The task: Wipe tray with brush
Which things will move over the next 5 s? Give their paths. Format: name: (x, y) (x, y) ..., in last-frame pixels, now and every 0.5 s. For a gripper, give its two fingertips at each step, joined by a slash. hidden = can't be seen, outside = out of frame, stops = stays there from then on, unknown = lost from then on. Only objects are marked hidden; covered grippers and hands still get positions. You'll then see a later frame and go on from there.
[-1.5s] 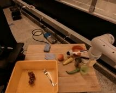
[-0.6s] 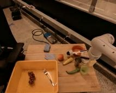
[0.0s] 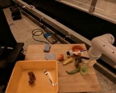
robot's right gripper: (90, 66)/(87, 55) (90, 66)/(87, 55) (88, 60)/(86, 49) (84, 51)/(81, 41) (81, 49)/(78, 40) (83, 48)/(81, 39) (84, 45)/(82, 35) (82, 48)/(80, 39) (81, 51)/(79, 43) (80, 54)/(78, 46) (79, 54)/(78, 47)

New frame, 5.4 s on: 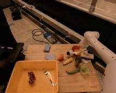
white dish brush with black bristles: (76, 52) (76, 52) (76, 52) (76, 52) (76, 50) (74, 46) (68, 46) (62, 50) (59, 52) (57, 53) (48, 57)
robot's right gripper: (79, 54)/(78, 46) (78, 54)/(77, 46) (79, 55)/(77, 47) (78, 53)/(78, 51) (78, 50)/(78, 50) (77, 45)/(77, 44) (72, 44)/(71, 43) (64, 49)/(64, 48) (65, 49)/(64, 48) (61, 51)/(60, 50) (51, 54)/(51, 53)

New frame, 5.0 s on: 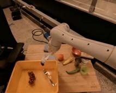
white dish brush with black bristles: (48, 57) (44, 64) (43, 67) (42, 68) (41, 72) (43, 75) (46, 71) (44, 70) (44, 74) (47, 71) (46, 70)
robot's right gripper: (51, 54)/(51, 53) (46, 61)/(46, 60) (45, 64)/(45, 64) (44, 65)/(44, 65) (43, 69)/(42, 69) (45, 72)/(44, 72) (48, 70)/(47, 69) (46, 67)/(45, 67) (46, 72)/(45, 71) (50, 69)/(50, 69) (47, 67)/(46, 67)

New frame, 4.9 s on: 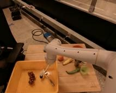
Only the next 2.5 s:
white dish brush with black bristles: (46, 69) (44, 75) (47, 76) (47, 72) (45, 74) (43, 80)
robot's right gripper: (48, 67)/(47, 66) (44, 72)/(43, 71) (50, 75)/(49, 74) (51, 68)/(50, 68) (45, 71)/(44, 70) (46, 77)/(46, 76)

